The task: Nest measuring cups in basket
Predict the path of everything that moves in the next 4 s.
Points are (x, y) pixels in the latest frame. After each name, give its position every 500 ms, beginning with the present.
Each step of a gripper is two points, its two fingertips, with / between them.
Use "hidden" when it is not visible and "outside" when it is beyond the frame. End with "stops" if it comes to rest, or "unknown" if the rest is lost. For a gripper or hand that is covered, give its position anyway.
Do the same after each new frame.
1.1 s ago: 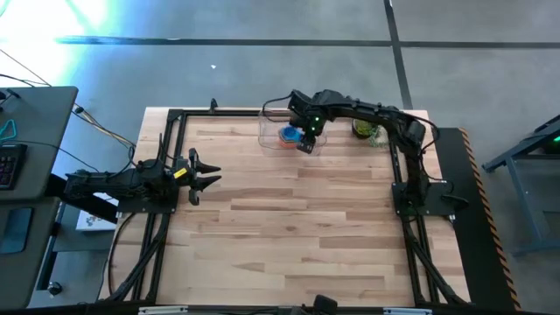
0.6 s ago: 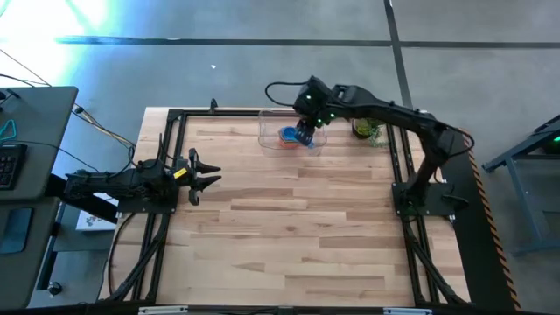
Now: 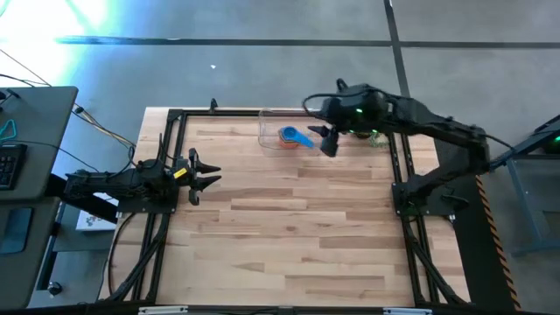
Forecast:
robot's right gripper: (307, 128)/(311, 117) (342, 159)/(342, 148) (348, 178)/(347, 169) stops

